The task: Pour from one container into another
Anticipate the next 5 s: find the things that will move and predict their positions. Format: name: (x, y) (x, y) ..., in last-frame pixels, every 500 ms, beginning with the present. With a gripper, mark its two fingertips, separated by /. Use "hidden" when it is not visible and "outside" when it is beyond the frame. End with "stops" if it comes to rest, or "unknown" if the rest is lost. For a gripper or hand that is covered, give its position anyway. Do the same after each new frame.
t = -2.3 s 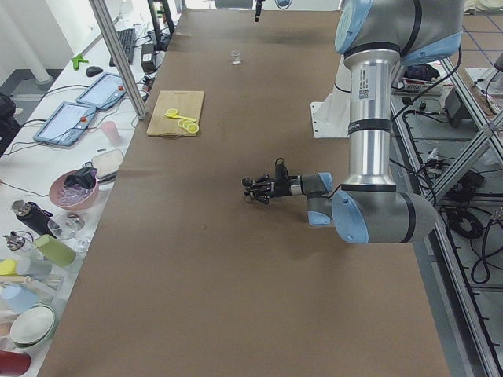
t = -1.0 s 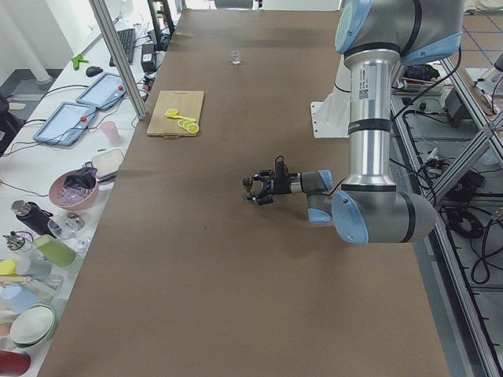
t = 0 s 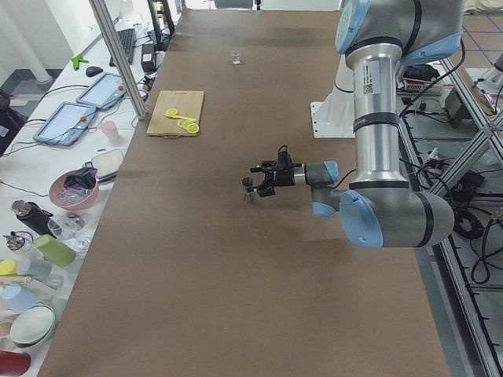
robot's left gripper: (247, 188)/(250, 171) (248, 175)/(252, 158) (246, 161)/(252, 146) (237, 146)/(244, 134) (224, 133)/(232, 123) (213, 129)/(221, 119) (211, 134)/(219, 123) (209, 148)/(217, 139) (204, 156)/(213, 147) (201, 155)/(209, 143) (192, 175)/(202, 159)

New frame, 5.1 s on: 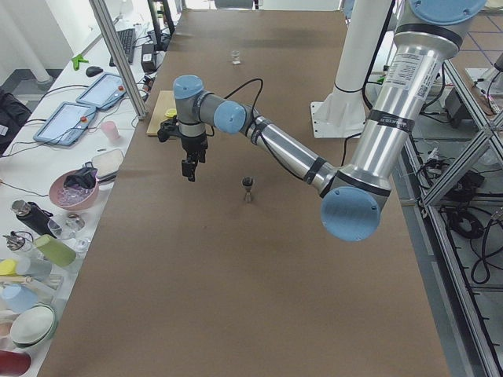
robot's left gripper: (193, 182)/(202, 164) (208, 220)/(215, 198) (236, 265)/(239, 238) (246, 275)/(247, 247) (242, 273)/(243, 245) (237, 271)/(239, 244) (237, 272)/(239, 244) (236, 276)/(239, 249) stops

